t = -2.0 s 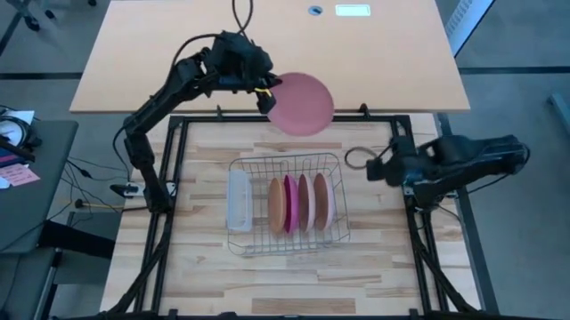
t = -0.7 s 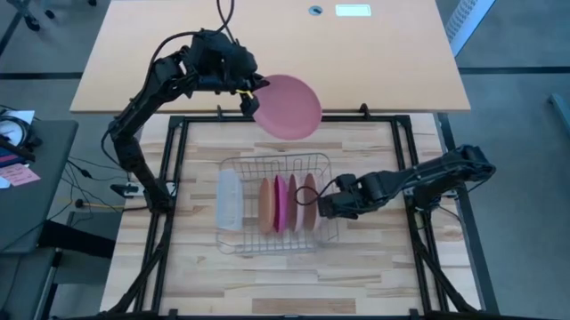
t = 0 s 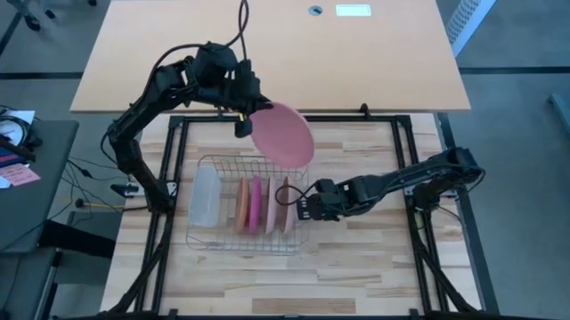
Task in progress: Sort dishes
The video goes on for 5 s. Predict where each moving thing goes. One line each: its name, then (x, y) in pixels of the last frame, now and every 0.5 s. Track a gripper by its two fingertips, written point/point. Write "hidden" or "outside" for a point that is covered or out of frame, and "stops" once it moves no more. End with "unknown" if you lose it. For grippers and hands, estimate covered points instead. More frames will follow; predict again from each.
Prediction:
rose pink plate: (281, 135) (294, 150) (303, 175) (307, 192) (307, 198) (306, 200) stops
robot's left gripper: (271, 103)/(271, 104) (285, 117)/(285, 117) (307, 138)/(307, 139) (315, 170)/(315, 170) (314, 177)/(313, 177) (318, 185)/(318, 185) stops
robot's right gripper: (309, 214)/(309, 214) (335, 212)/(335, 212) (381, 199)/(381, 199) (389, 187)/(389, 187) (389, 186)/(389, 186) (385, 186)/(385, 186) (383, 187)/(383, 187) (383, 187)/(383, 187) (372, 188)/(372, 188) (359, 191)/(359, 191) (344, 191)/(345, 192)

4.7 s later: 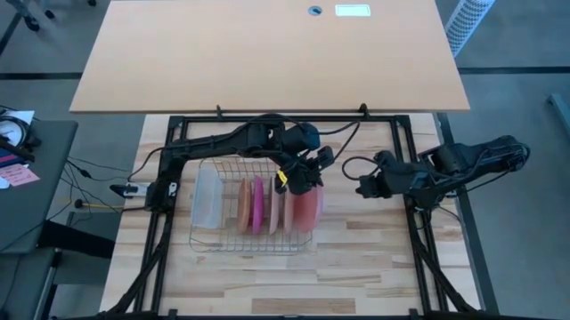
robot's left gripper: (322, 184)/(321, 185) (321, 184)/(320, 185) (321, 184)/(320, 185) (325, 183)/(323, 184) (324, 183)/(323, 184) (326, 182)/(321, 185) (326, 180)/(321, 184) (317, 179)/(312, 183) (307, 162)/(306, 168) (307, 183)/(311, 187) (321, 197)/(331, 203)
robot's right gripper: (358, 192)/(358, 192) (331, 194)/(335, 195) (312, 198)/(323, 199) (311, 192)/(322, 193) (311, 193)/(322, 193) (311, 193)/(322, 192) (312, 198)/(323, 196) (314, 199)/(325, 197) (317, 194)/(329, 194) (323, 193)/(331, 192) (336, 185)/(342, 183)

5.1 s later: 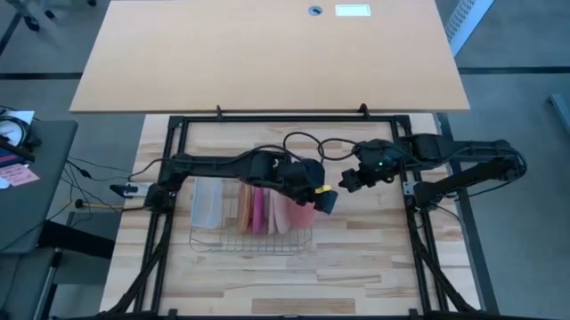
rose pink plate: (303, 199) (303, 199) (302, 200) (307, 197) (308, 193) (314, 196) (315, 196) (327, 195) (333, 197) (336, 200) (339, 203)
wire dish rack: (252, 204) (252, 204) (254, 204) (261, 203) (261, 203) (261, 203) (261, 203) (274, 203) (282, 204) (287, 204) (290, 205)
clear plastic container: (208, 198) (208, 198) (209, 198) (216, 196) (216, 196) (216, 196) (216, 196) (229, 196) (236, 195) (241, 195) (245, 195)
orange plate: (244, 205) (244, 205) (246, 205) (253, 204) (253, 204) (253, 204) (253, 204) (266, 204) (273, 204) (278, 204) (281, 204)
magenta plate: (257, 204) (257, 204) (259, 204) (266, 204) (266, 204) (266, 204) (266, 204) (279, 204) (286, 204) (290, 204) (294, 205)
pale pink plate: (273, 204) (273, 204) (274, 204) (282, 204) (282, 204) (282, 204) (282, 204) (294, 205) (301, 205) (305, 205) (308, 205)
pale pink plate: (282, 204) (282, 204) (284, 204) (293, 204) (296, 204) (297, 204) (297, 204) (309, 206) (316, 206) (321, 207) (325, 207)
robot's left gripper: (319, 199)/(330, 204) (316, 194)/(323, 196) (324, 201)/(328, 203) (324, 195)/(324, 195) (326, 187)/(326, 187) (328, 186)/(328, 186) (329, 195)/(330, 195) (339, 194)/(340, 194) (344, 193)/(345, 193) (349, 198)/(349, 198) (346, 200)/(347, 200)
robot's right gripper: (338, 186)/(343, 184) (355, 178)/(360, 175) (366, 168)/(371, 166) stops

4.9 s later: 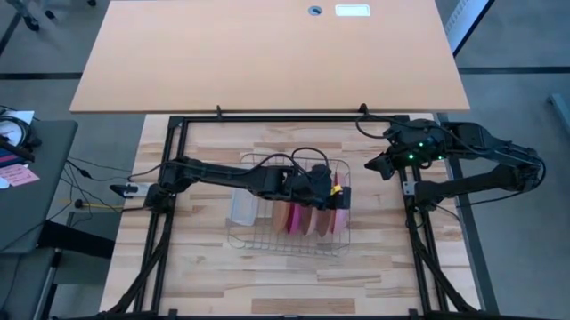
robot's left gripper: (347, 200)/(347, 200) (342, 198)/(343, 198) (338, 197)/(344, 198) (336, 182)/(342, 183) (266, 152)/(272, 153) (244, 148)/(253, 152) (238, 153)/(249, 158) (237, 150)/(247, 156) (234, 158)/(244, 164) (236, 154)/(247, 159) (224, 154)/(235, 159)
robot's right gripper: (364, 166)/(368, 163) (364, 166)/(368, 162) (364, 166)/(368, 162) (364, 165)/(368, 162) (369, 176)/(374, 170) (368, 175)/(376, 171) (366, 179)/(374, 176) (360, 178)/(367, 173) stops

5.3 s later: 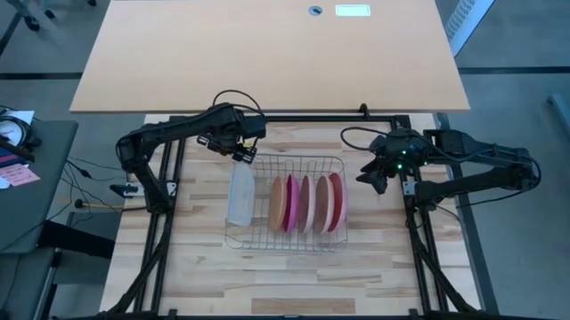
robot's left gripper: (220, 152)/(232, 157) (225, 140)/(237, 144) (220, 120)/(222, 122) (198, 116)/(199, 119) (212, 147)/(212, 147) (217, 159)/(217, 159) (219, 168)/(219, 168) (222, 174)/(222, 174) stops
robot's right gripper: (356, 178)/(360, 170) (354, 180)/(356, 171) (355, 161)/(354, 158) (368, 161)/(368, 161) (384, 186)/(384, 186) (382, 195)/(382, 195) (367, 198)/(367, 198) (359, 206)/(359, 206) (359, 208)/(359, 208) (359, 207)/(359, 207) (361, 197)/(361, 197)

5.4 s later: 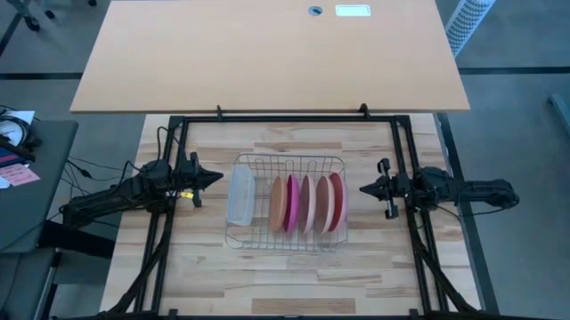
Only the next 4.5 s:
robot's left gripper: (224, 177)/(224, 177) (224, 177)/(224, 177) (226, 176)/(226, 176) (226, 181)/(226, 181) (225, 193)/(225, 193) stops

